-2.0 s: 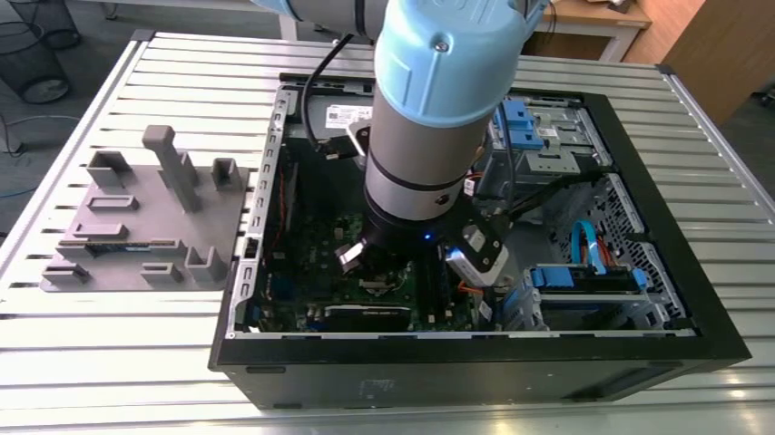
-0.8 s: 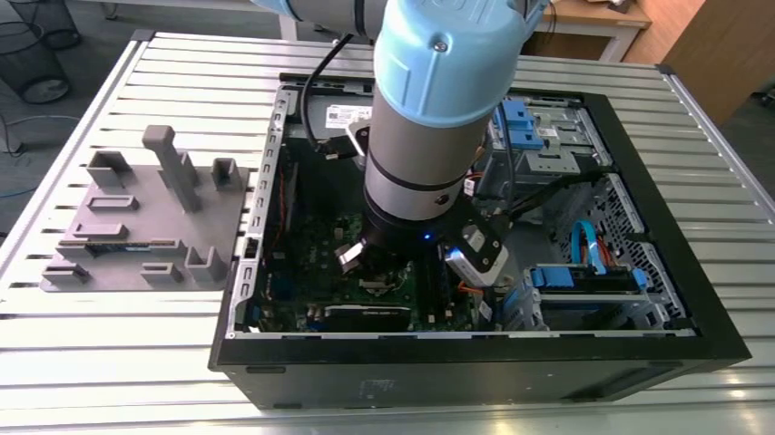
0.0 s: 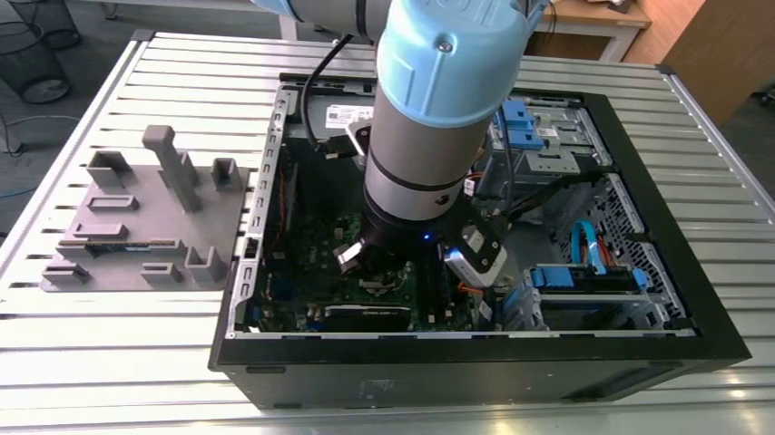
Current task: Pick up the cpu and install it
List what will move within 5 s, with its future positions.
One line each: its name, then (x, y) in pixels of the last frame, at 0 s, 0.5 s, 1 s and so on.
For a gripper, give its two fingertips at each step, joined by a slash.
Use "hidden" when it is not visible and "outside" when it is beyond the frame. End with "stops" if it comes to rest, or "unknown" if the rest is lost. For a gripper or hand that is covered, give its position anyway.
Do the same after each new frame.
gripper: (389, 280)/(389, 280) (389, 281)/(389, 281) (389, 283)/(389, 283) (389, 286)/(388, 287) (389, 288)/(388, 288) (389, 289)/(389, 290) (390, 292)/(389, 292) stops

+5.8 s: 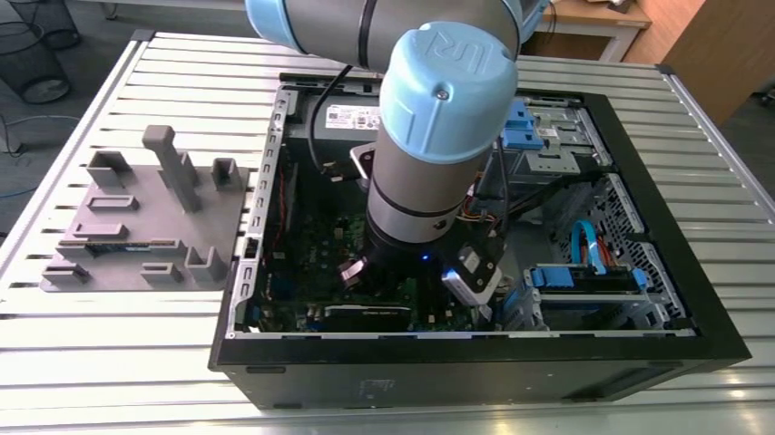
gripper: (391, 295)/(390, 295) (391, 294)/(390, 294) (391, 292)/(390, 292) (391, 289)/(390, 289) (391, 287)/(390, 287) (391, 284)/(391, 284) (391, 281)/(391, 281) (392, 277)/(391, 277) (392, 273)/(391, 274) (392, 270)/(391, 270) (392, 266)/(391, 266)

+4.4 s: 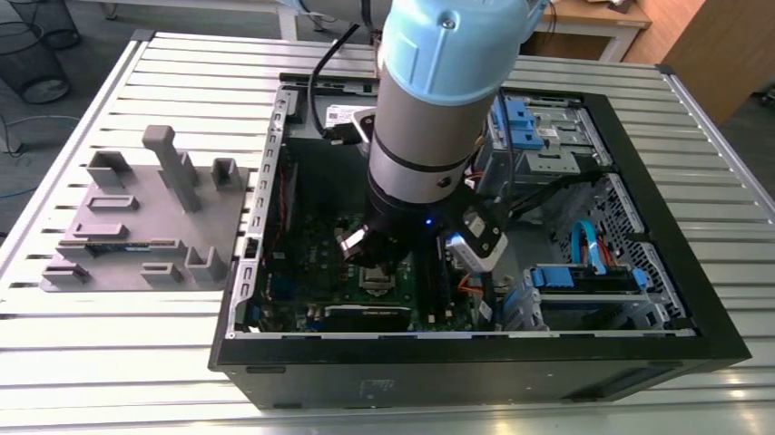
gripper: (392, 270)/(391, 271) (392, 267)/(391, 267) (392, 263)/(391, 263) (392, 259)/(391, 259) (392, 255)/(391, 255) (392, 251)/(391, 251) (392, 247)/(391, 248) (391, 244)/(391, 244) (391, 240)/(391, 240) (391, 236)/(390, 236) (391, 232)/(390, 232)

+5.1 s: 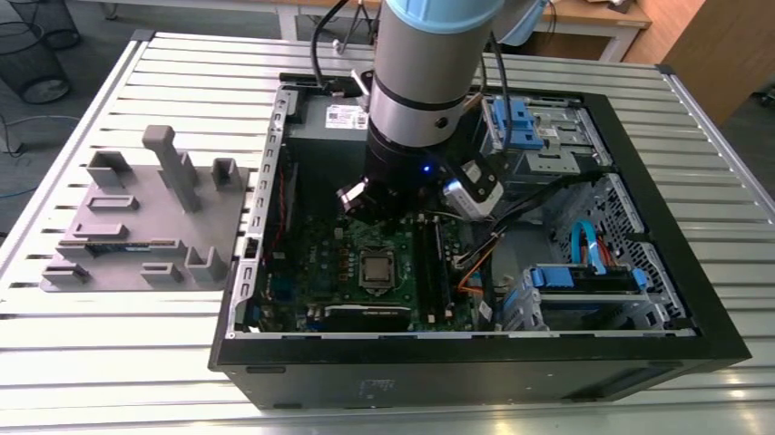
gripper: (390, 232)/(390, 232) (390, 233)/(390, 233) (391, 242)/(391, 242) (392, 252)/(391, 252) (392, 261)/(392, 261) (392, 268)/(392, 268) (393, 273)/(392, 273) (393, 280)/(393, 280) (393, 285)/(392, 286) stops

